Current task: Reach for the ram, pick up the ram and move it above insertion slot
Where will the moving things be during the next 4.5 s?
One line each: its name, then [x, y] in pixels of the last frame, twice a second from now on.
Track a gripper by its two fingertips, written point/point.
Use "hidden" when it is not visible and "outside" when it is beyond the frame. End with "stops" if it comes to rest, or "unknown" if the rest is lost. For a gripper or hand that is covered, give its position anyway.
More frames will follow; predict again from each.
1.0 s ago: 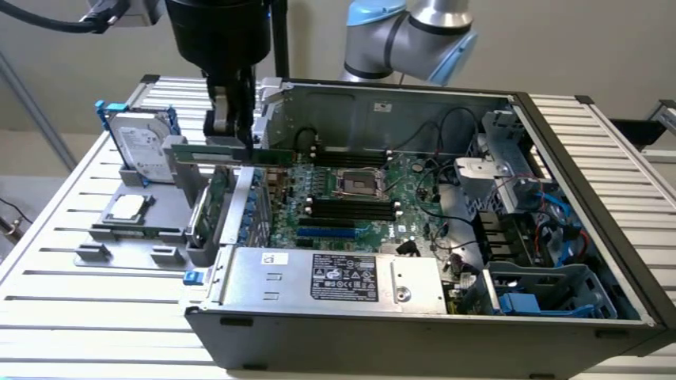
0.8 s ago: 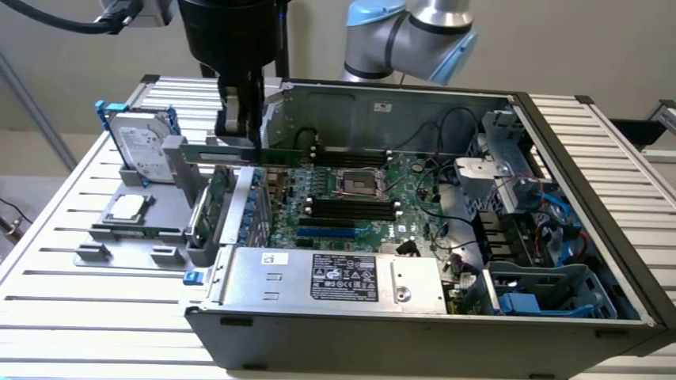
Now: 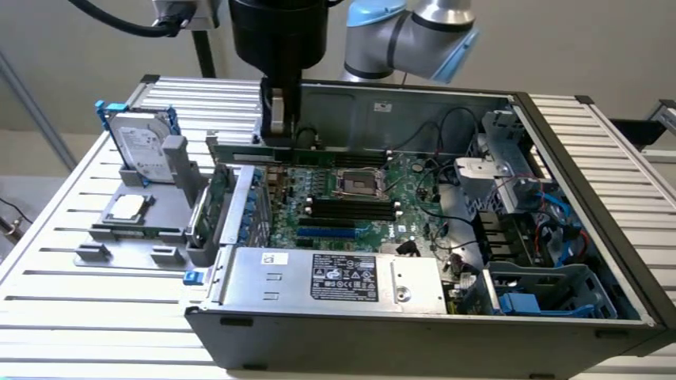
green RAM stick: [275, 156] [295, 156] [312, 154] [324, 149] [331, 140] [339, 134] [347, 132] [352, 131] stops
gripper: [290, 156]/[290, 158] [310, 156]/[310, 158] [329, 155]/[329, 158] [339, 149]/[339, 151] [344, 140]/[345, 142] [351, 134]/[351, 136] [359, 132]/[360, 134] [365, 131]/[365, 133] stops

